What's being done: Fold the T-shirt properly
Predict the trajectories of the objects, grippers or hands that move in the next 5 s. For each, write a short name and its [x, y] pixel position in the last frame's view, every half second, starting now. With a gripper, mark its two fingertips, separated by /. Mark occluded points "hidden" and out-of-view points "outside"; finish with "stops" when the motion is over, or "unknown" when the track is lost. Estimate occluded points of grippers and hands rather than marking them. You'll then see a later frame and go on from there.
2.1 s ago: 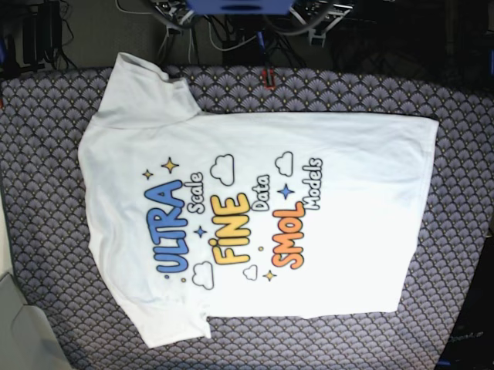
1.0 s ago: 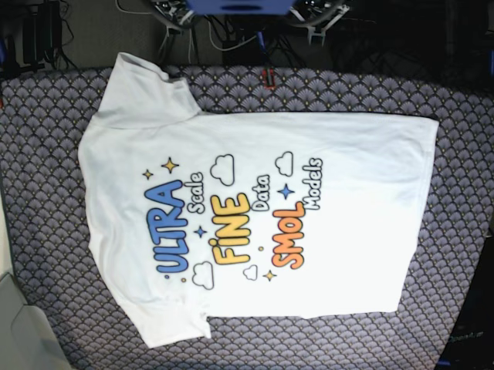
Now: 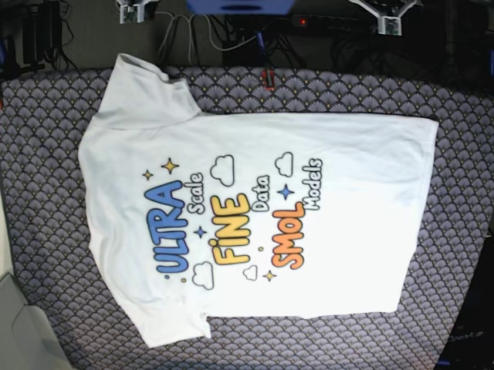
robot's left gripper: [366, 31]/[366, 31] [382, 54]/[379, 54] [388, 55]/[373, 53] [388, 55]/[373, 53] [388, 55]/[373, 54] [389, 55]/[373, 54] [437, 96]/[422, 97] [450, 132]/[429, 136] [446, 125]/[427, 131] [432, 131]/[418, 135] [426, 139]/[426, 140]
robot's right gripper: [153, 17]/[152, 17] [145, 59]/[125, 61] [137, 91]/[117, 90] [129, 87]/[111, 84] [130, 85]/[113, 82] [135, 81]/[134, 81] [135, 84]/[134, 84] [134, 84]/[132, 84] [135, 86]/[133, 86] [137, 91]/[136, 91] [137, 97]/[135, 97]

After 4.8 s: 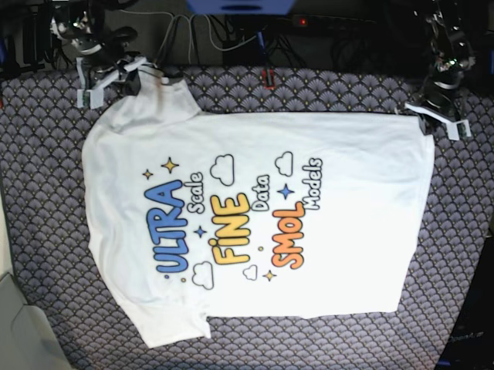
white printed T-shirt: [245, 210] [245, 212] [246, 229] [247, 246] [247, 250] [249, 251] stops
robot's left gripper: [424, 133]/[423, 133] [430, 148]/[429, 148] [433, 186]/[432, 186] [432, 221]/[431, 222] [432, 234]/[431, 234] [428, 232]/[427, 232] [428, 243]/[427, 243] [428, 246]/[427, 246] [442, 245]/[416, 247] [437, 203]/[412, 206] [433, 205]/[409, 210]
robot's right gripper: [138, 91]/[136, 91] [125, 113]/[123, 113] [105, 157]/[103, 157] [101, 207]/[99, 207] [115, 236]/[113, 236] [125, 244]/[123, 245] [130, 259]/[128, 259] [126, 257]/[124, 258] [142, 251]/[123, 257] [119, 233]/[96, 239] [119, 224]/[96, 230]

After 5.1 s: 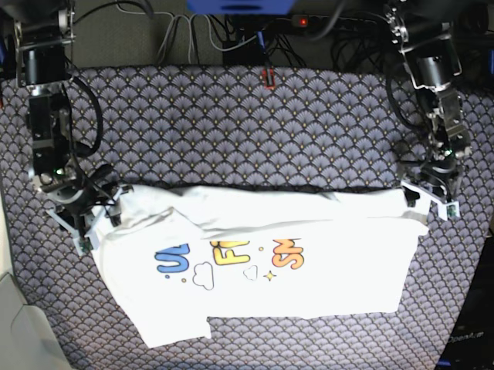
white printed T-shirt: [249, 254] [249, 254] [248, 253] [248, 250] [248, 240] [247, 215] [241, 185] [242, 171] stops
robot's left gripper: [431, 201]/[407, 206] [418, 202]/[416, 202] [419, 202]/[417, 202] [423, 201]/[421, 202] [428, 194]/[426, 194] [429, 161]/[427, 161] [436, 135]/[433, 135] [439, 121]/[437, 121] [439, 121]/[437, 121] [452, 123]/[431, 123] [484, 153]/[463, 155]
robot's right gripper: [119, 222]/[97, 228] [118, 217]/[96, 223] [106, 195]/[84, 200] [101, 194]/[90, 196] [98, 177]/[96, 177] [93, 146]/[91, 147] [77, 108]/[75, 109] [79, 91]/[77, 92] [78, 87]/[76, 88] [77, 83]/[60, 91] [43, 115]/[26, 121]

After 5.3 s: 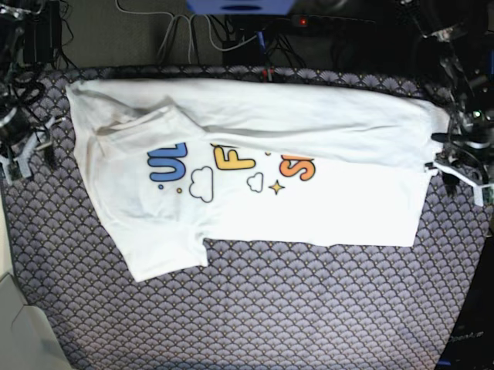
white printed T-shirt: [241, 168] [241, 168] [241, 168] [241, 168] [241, 168] [241, 168] [241, 168] [241, 168] [242, 167] [245, 157] [249, 147]
robot's left gripper: [472, 192]/[450, 196] [447, 230]/[427, 232] [440, 246]/[420, 249] [437, 238]/[417, 241] [421, 240]/[402, 242] [412, 236]/[393, 238] [412, 242]/[394, 244] [415, 234]/[398, 238] [410, 234]/[409, 235] [418, 223]/[417, 224] [441, 206]/[440, 206]
robot's right gripper: [55, 164]/[34, 173] [96, 213]/[77, 221] [116, 223]/[98, 230] [117, 219]/[101, 225] [111, 218]/[109, 219] [111, 216]/[109, 217] [111, 216]/[109, 217] [111, 216]/[109, 216] [111, 213]/[109, 214] [104, 206]/[103, 207] [105, 185]/[103, 187]

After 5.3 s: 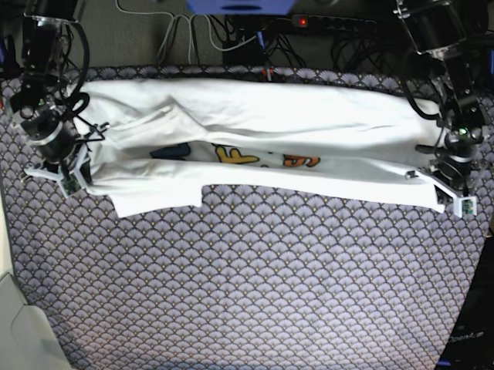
white printed T-shirt: [251, 140] [249, 134] [247, 127] [246, 124] [248, 126] stops
robot's left gripper: [439, 202]/[438, 202] [443, 182]/[441, 182] [440, 165]/[439, 165] [439, 159]/[438, 159] [446, 188]/[444, 188] [438, 168]/[437, 168] [446, 163]/[433, 165] [442, 162]/[428, 163] stops
robot's right gripper: [91, 182]/[89, 183] [66, 154]/[64, 155] [72, 133]/[70, 134] [78, 124]/[76, 125] [81, 123]/[79, 124] [81, 119]/[79, 120] [84, 114]/[65, 121] [58, 128]/[38, 133] [95, 182]/[75, 190] [115, 175]/[96, 183] [120, 171]/[102, 178]

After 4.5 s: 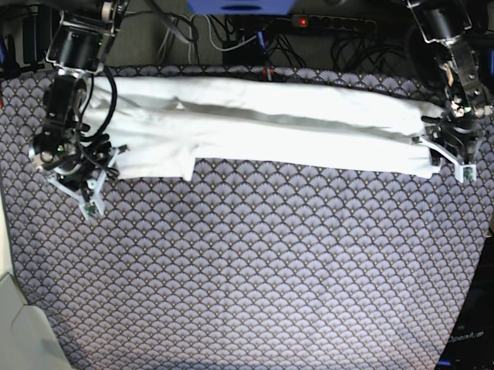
white printed T-shirt: [247, 128] [247, 129] [247, 128] [247, 128] [251, 126] [255, 125] stops
robot's left gripper: [441, 159]/[427, 160] [439, 160]/[425, 161] [439, 160]/[425, 161] [439, 161]/[425, 162] [439, 160]/[425, 161] [438, 160]/[425, 161] [438, 160]/[425, 161] [437, 155]/[424, 155] [432, 153]/[418, 153] [457, 156]/[443, 158] [447, 149]/[433, 151]
robot's right gripper: [115, 175]/[96, 183] [120, 171]/[102, 178] [117, 174]/[115, 174] [105, 176]/[104, 176] [95, 157]/[93, 158] [76, 135]/[74, 136] [86, 125]/[83, 126] [102, 114]/[82, 123] [103, 119]/[82, 127] [113, 118]/[93, 127] [114, 119]/[94, 128]

